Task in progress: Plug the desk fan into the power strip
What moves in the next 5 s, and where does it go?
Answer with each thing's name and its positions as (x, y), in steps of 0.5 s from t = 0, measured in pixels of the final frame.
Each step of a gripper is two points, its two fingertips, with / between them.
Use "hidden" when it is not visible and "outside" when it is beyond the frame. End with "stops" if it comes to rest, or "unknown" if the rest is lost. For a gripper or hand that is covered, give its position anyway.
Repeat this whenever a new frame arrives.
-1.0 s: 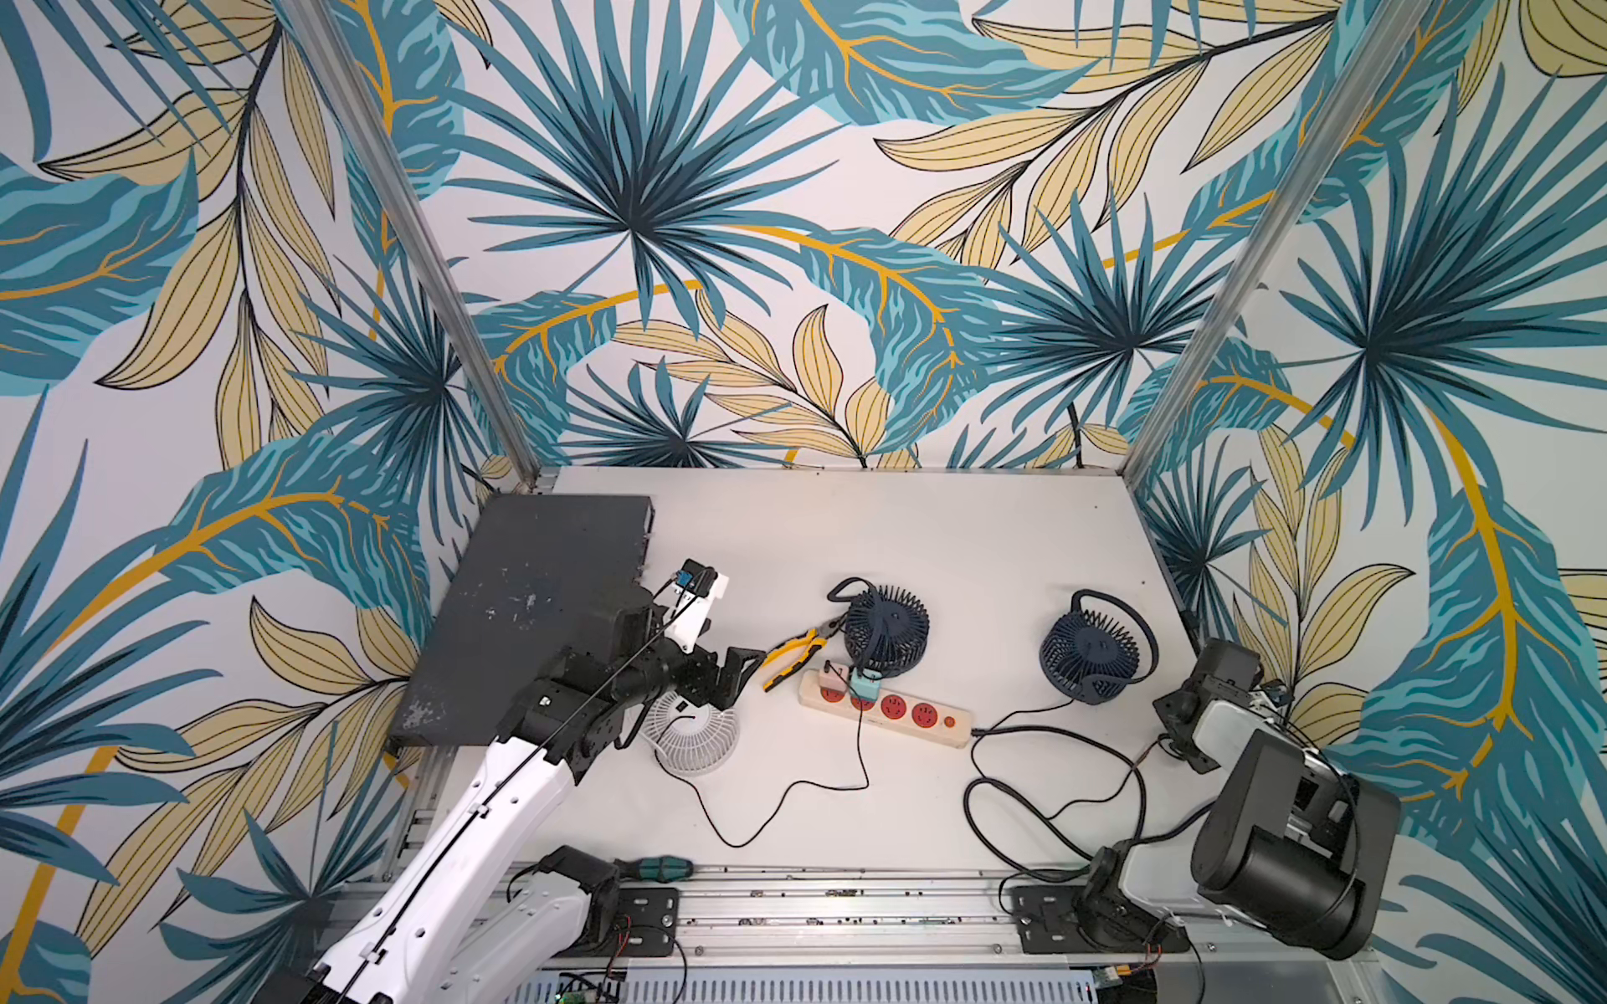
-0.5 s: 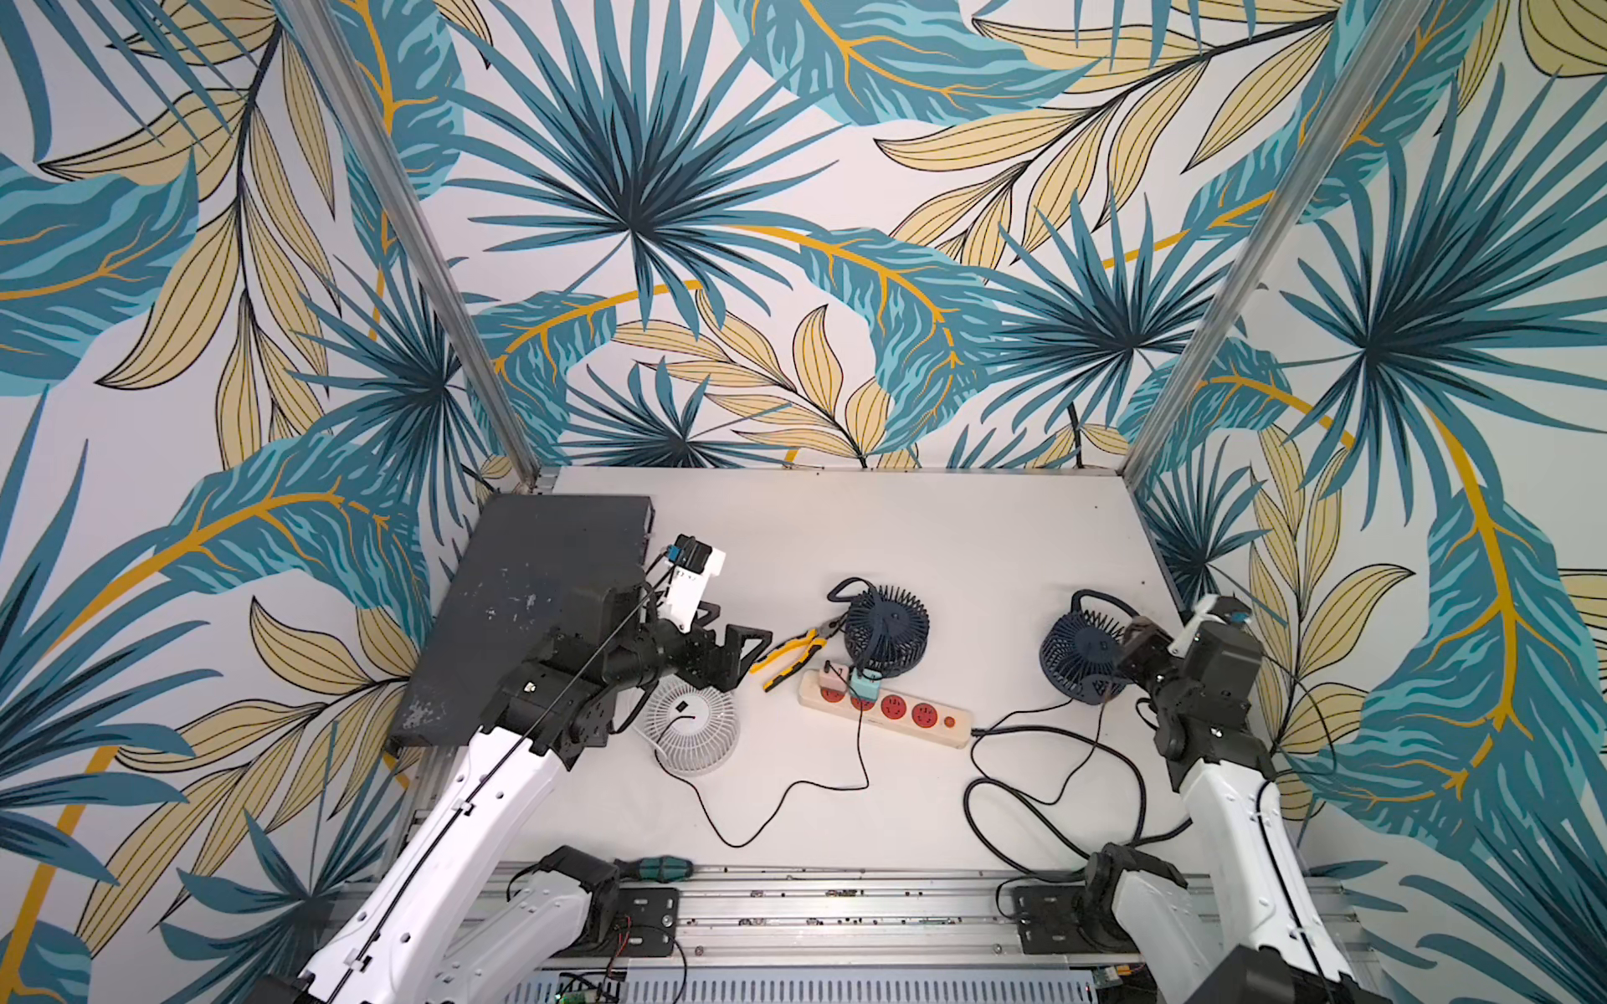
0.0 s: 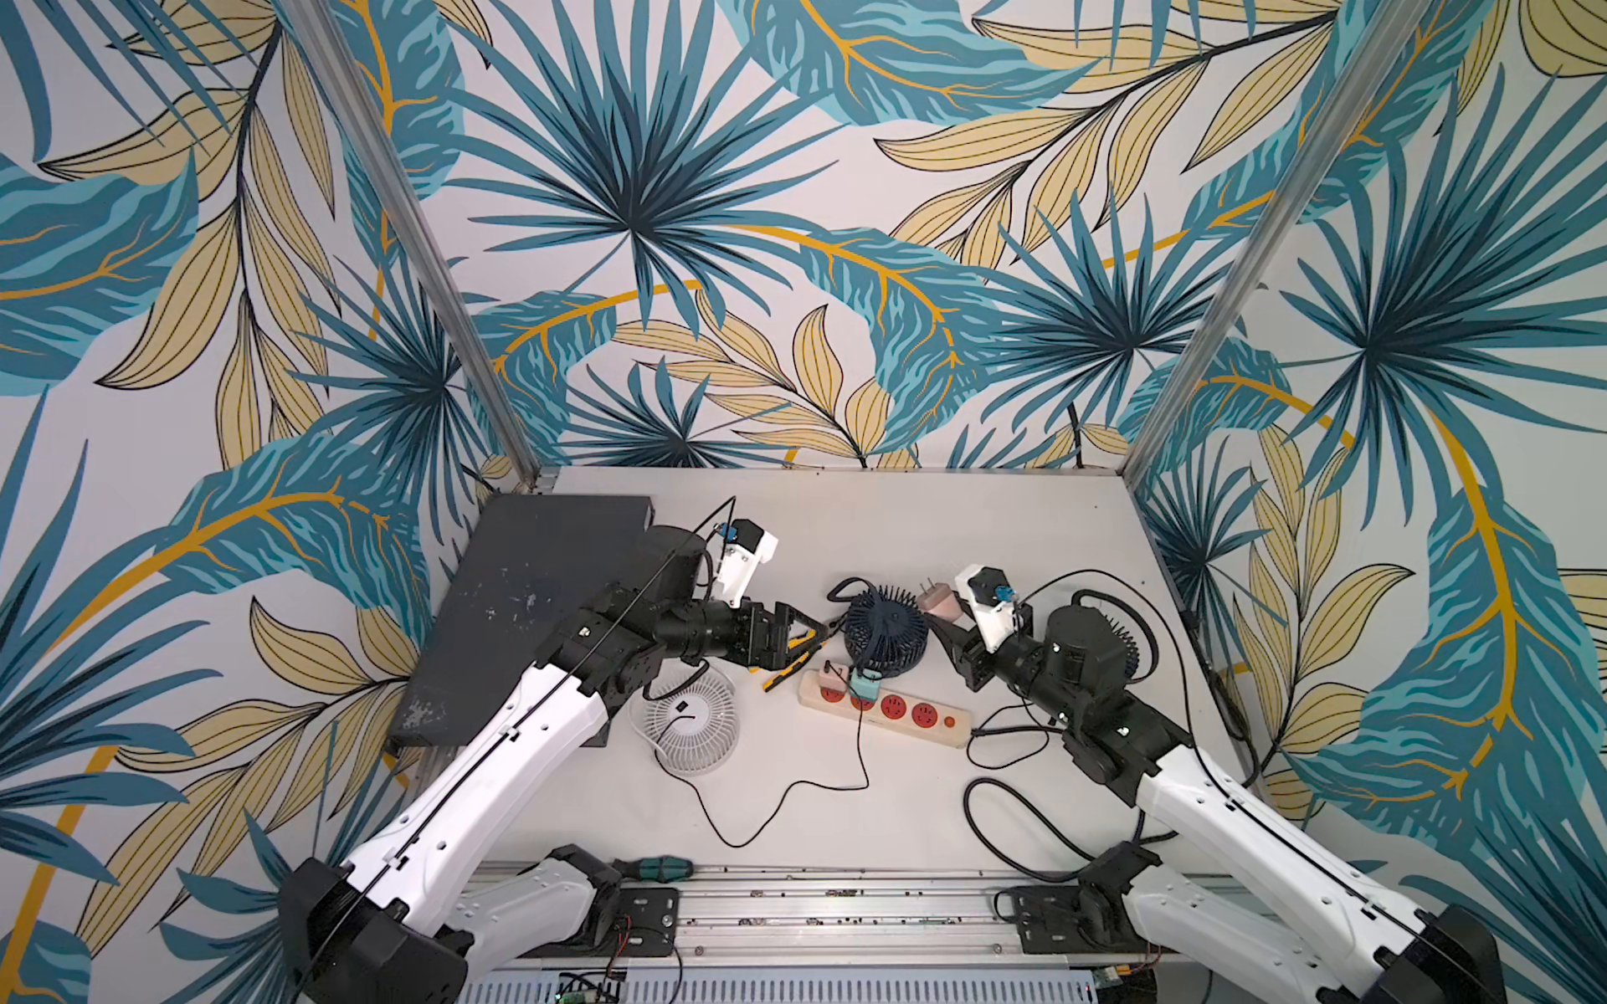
pink plug adapter: (939, 602) (856, 625) (841, 645) (837, 650) (838, 650) (845, 648) (828, 585) (840, 580) (846, 584) (851, 589) (869, 619)
robot's left gripper: (782, 624)/(826, 634) (819, 642)/(859, 647) (829, 641)/(855, 645) (832, 642)/(847, 644) (837, 650)/(855, 652) (834, 652)/(847, 653) (805, 582)/(816, 581) (825, 582)/(832, 582) (832, 585)/(838, 586) (839, 590)/(844, 592) (801, 622)/(838, 624)
robot's right gripper: (927, 615)/(950, 596) (856, 648)/(871, 617) (839, 662)/(850, 630) (839, 667)/(850, 634) (840, 667)/(852, 634) (842, 670)/(871, 613) (879, 610)/(919, 590) (879, 562)/(890, 557) (854, 585)/(853, 579) (853, 584)/(850, 581) (862, 601)/(869, 594)

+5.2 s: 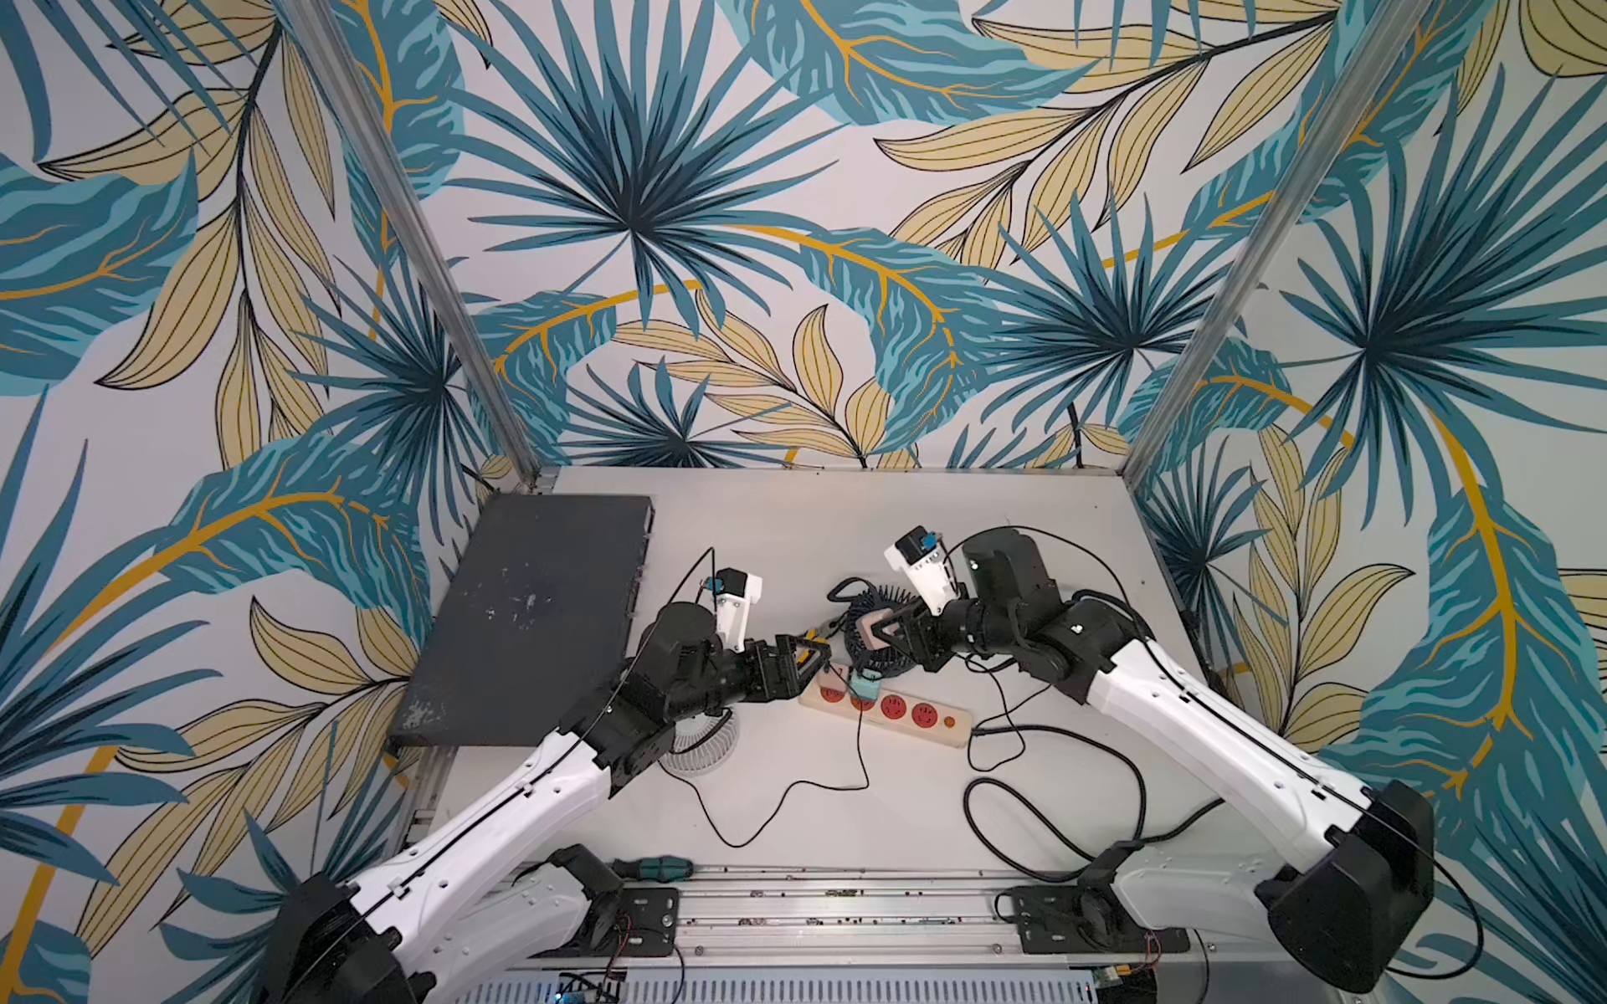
pink plug adapter: (876, 630) (908, 679) (903, 690) stops
robot's left gripper: (788, 654)/(828, 651) (785, 681)/(820, 678) (786, 692)/(820, 689) (787, 693)/(820, 691) (787, 693)/(820, 692) (785, 695)/(818, 694) (783, 692)/(818, 694) (704, 614)/(766, 624) (566, 618)/(635, 603) (609, 601)/(672, 604) (611, 598)/(674, 603)
robot's right gripper: (875, 629)/(886, 620) (911, 694)/(919, 679) (902, 703)/(908, 687) (899, 700)/(904, 683) (898, 700)/(902, 684) (894, 706)/(898, 690) (892, 706)/(896, 689) (887, 645)/(929, 588) (1032, 621)/(1098, 627) (1069, 616)/(1135, 629) (1047, 598)/(1111, 600)

